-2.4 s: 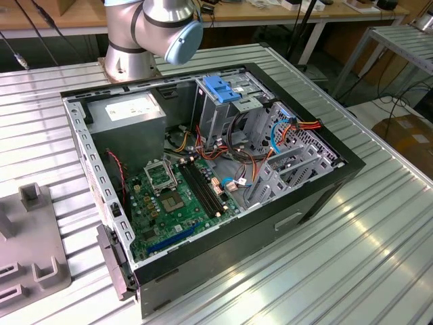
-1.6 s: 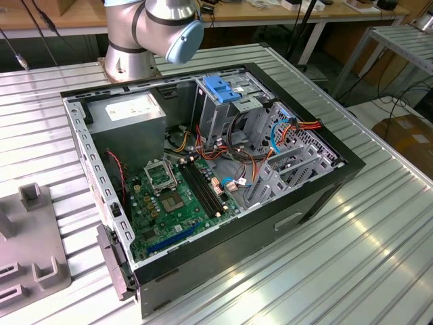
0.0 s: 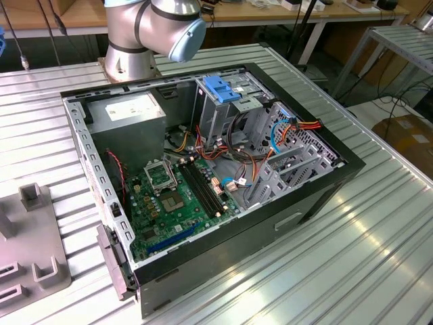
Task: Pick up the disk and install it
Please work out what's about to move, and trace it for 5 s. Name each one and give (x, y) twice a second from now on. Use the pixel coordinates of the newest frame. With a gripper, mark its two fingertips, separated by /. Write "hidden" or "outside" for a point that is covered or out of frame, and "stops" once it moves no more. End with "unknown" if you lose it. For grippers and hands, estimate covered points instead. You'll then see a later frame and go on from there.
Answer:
hard disk in blue caddy: (1, 41) (2, 36) (5, 42) (12, 58) (21, 55) (28, 52) (49, 50) (69, 48) (90, 46) (104, 47) (116, 49)
gripper: outside outside outside outside outside (6, 5)/(8, 17) (38, 3)/(41, 15) (61, 2)/(65, 13) (83, 2)/(89, 13) (93, 5)/(98, 16) (102, 10)/(108, 21)

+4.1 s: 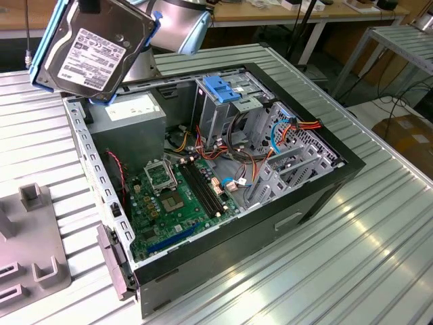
hard disk in blue caddy: (94, 46) (106, 48) (118, 49) (130, 51) (143, 52) (148, 53) (148, 53) (148, 53) (151, 53) (167, 51) (183, 47)
gripper: (86, 3)/(91, 13) (94, 6)/(100, 17) (105, 11)/(111, 22) (126, 12)/(133, 23) (141, 13)/(148, 24) (143, 13)/(150, 24) (143, 13)/(151, 24) (143, 13)/(151, 24) (145, 13)/(153, 24) (158, 13)/(166, 23) (172, 11)/(180, 21)

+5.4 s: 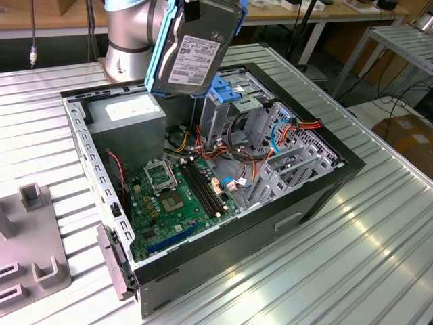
hard disk in blue caddy: (196, 44) (208, 40) (220, 35) (227, 32) (232, 33) (236, 37) (245, 44) (255, 52) (263, 59) (270, 65) (274, 70)
gripper: (183, 9)/(192, 19) (195, 5)/(204, 15) (207, 0)/(217, 9) outside/(224, 5) outside/(225, 6) (220, 1)/(231, 11) (228, 8)/(239, 18) (239, 17)/(251, 28) (248, 24)/(260, 35) (255, 30)/(267, 41) (261, 35)/(274, 47)

